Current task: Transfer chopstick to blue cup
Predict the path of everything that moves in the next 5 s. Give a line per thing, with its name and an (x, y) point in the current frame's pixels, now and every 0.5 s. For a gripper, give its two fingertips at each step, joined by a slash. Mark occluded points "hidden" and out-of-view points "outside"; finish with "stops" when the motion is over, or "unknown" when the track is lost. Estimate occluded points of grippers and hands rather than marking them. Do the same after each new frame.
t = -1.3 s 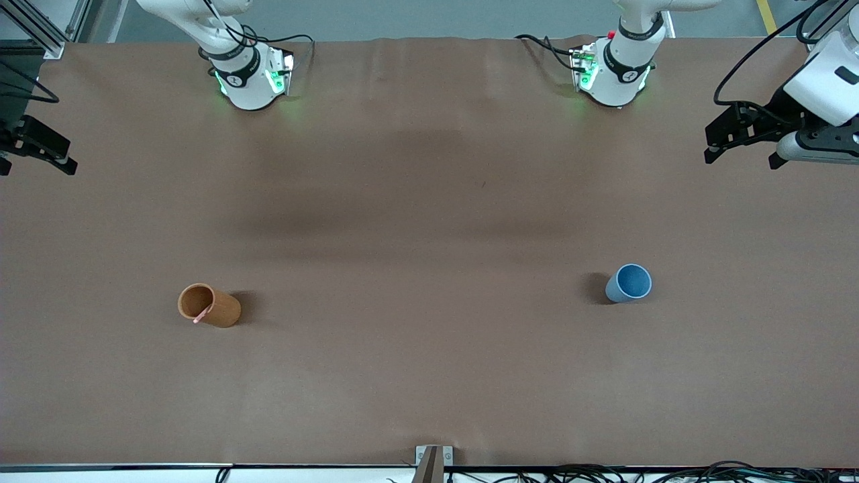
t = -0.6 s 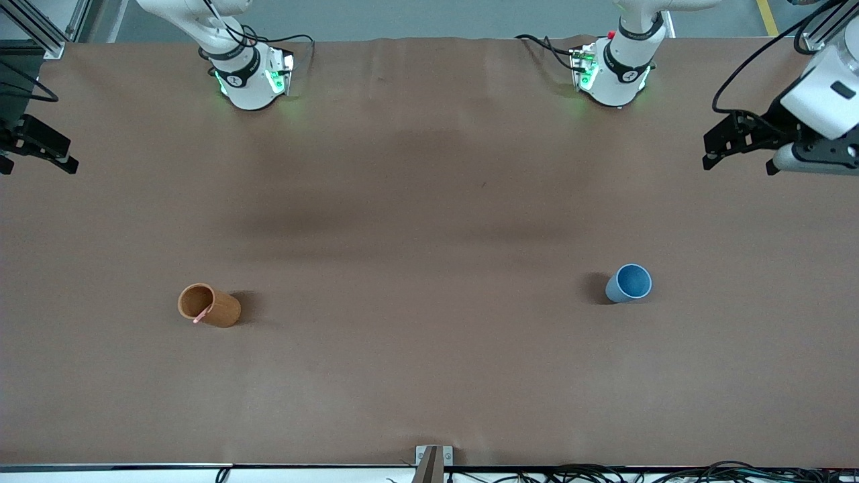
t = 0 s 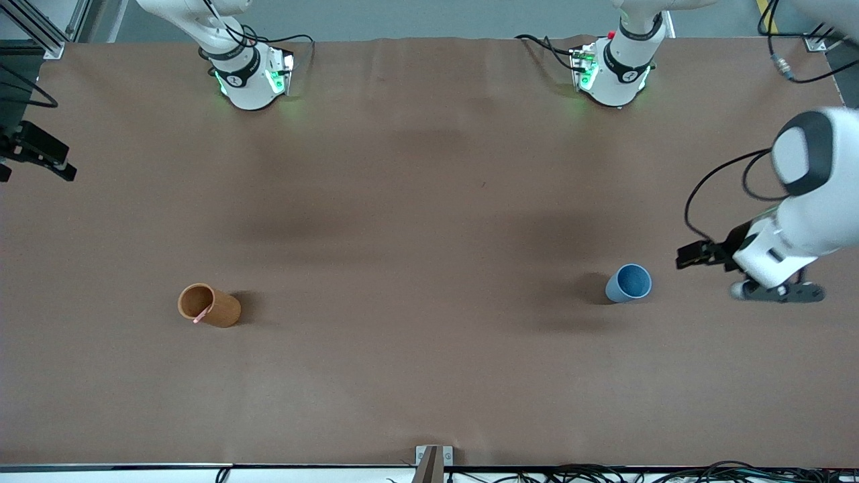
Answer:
blue cup: (628, 283) (628, 283) (627, 284) (606, 289) (525, 276) (445, 263) stops
pink chopstick: (205, 313) (205, 313) (205, 313) (205, 313) (205, 313) (205, 313) (183, 303) (222, 286) (320, 271) (387, 262) (431, 258)
robot's left gripper: (680, 265)/(724, 267) (636, 288)/(673, 290) (632, 288)/(649, 289) (628, 295)/(630, 295) (514, 273)/(516, 272) (456, 259)/(457, 259) (455, 269)/(473, 266) (540, 271)/(586, 262) (662, 232)/(716, 231) (725, 187)/(784, 193) (711, 176)/(769, 184)
robot's right gripper: (12, 177)/(73, 176) (94, 261)/(147, 260) (144, 310)/(189, 308) (165, 322)/(201, 320) (181, 324)/(205, 323) (186, 324)/(191, 324) (152, 316)/(157, 316) (161, 289)/(166, 289) (323, 250)/(328, 251) (407, 233)/(411, 234) (412, 244)/(417, 245)

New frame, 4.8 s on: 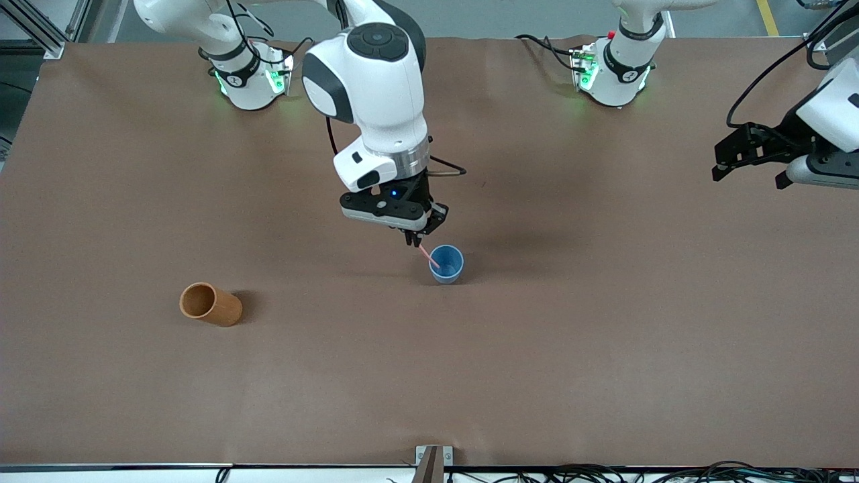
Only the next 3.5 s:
robot's right gripper: (412, 241)/(416, 242) (417, 247)/(422, 247) (422, 253)/(436, 255) (360, 266)/(405, 277) (199, 276)/(250, 287) (64, 227)/(118, 237) outside/(49, 174) (1, 165)/(62, 168)

